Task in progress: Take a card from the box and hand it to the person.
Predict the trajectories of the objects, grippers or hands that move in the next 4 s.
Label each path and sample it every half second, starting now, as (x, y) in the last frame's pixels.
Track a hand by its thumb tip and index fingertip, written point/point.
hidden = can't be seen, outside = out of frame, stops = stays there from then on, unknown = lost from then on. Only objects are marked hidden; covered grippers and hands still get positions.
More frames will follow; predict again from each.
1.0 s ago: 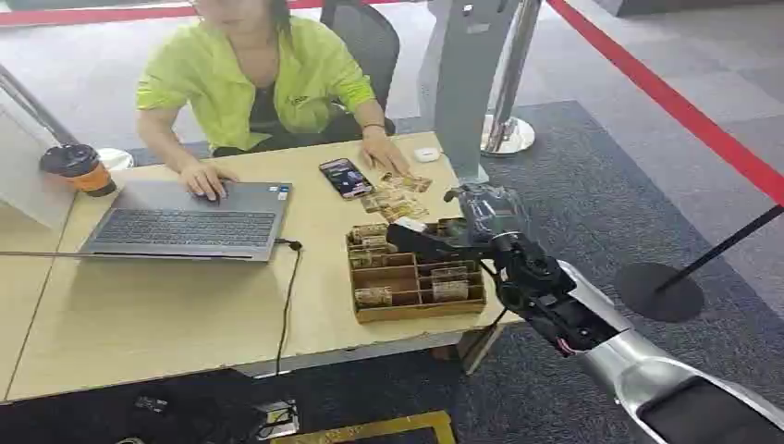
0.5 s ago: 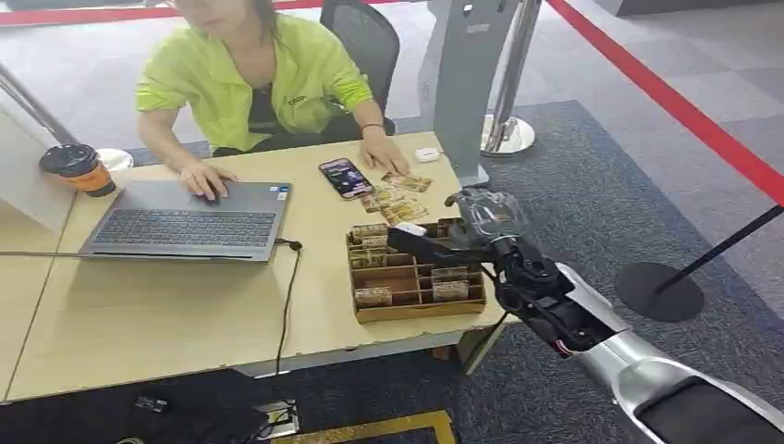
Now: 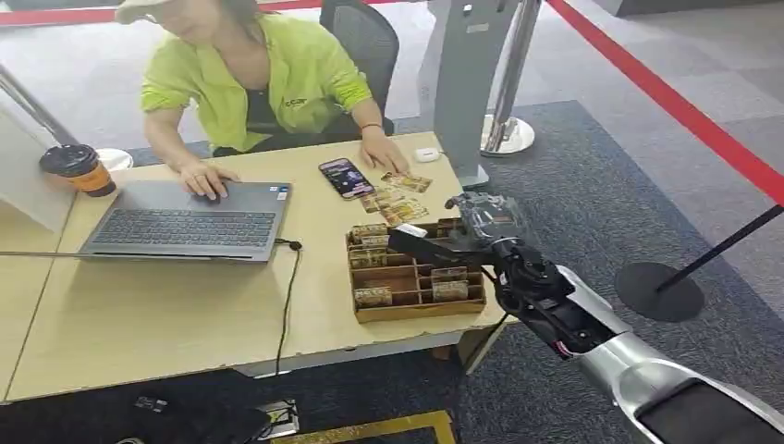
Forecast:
yellow printed card: (452, 228) (452, 228) (452, 228) (450, 225) (446, 216) (442, 208) (436, 190) hidden hidden
robot hand: (458, 235)/(446, 206) (459, 237)/(448, 207) (459, 235)/(450, 214) (456, 227)/(450, 218) (449, 217)/(445, 208) (442, 206)/(440, 198) (436, 183)/(432, 174) (419, 162)/(409, 147) (385, 170)/(374, 157)
human hand on the right: (371, 167)/(396, 173) (370, 167)/(396, 173) (370, 167)/(396, 173) (370, 167)/(395, 173) (370, 167)/(394, 173) (370, 167)/(393, 173) (384, 141)/(402, 160) (412, 152)/(417, 174) (387, 159)/(394, 183)

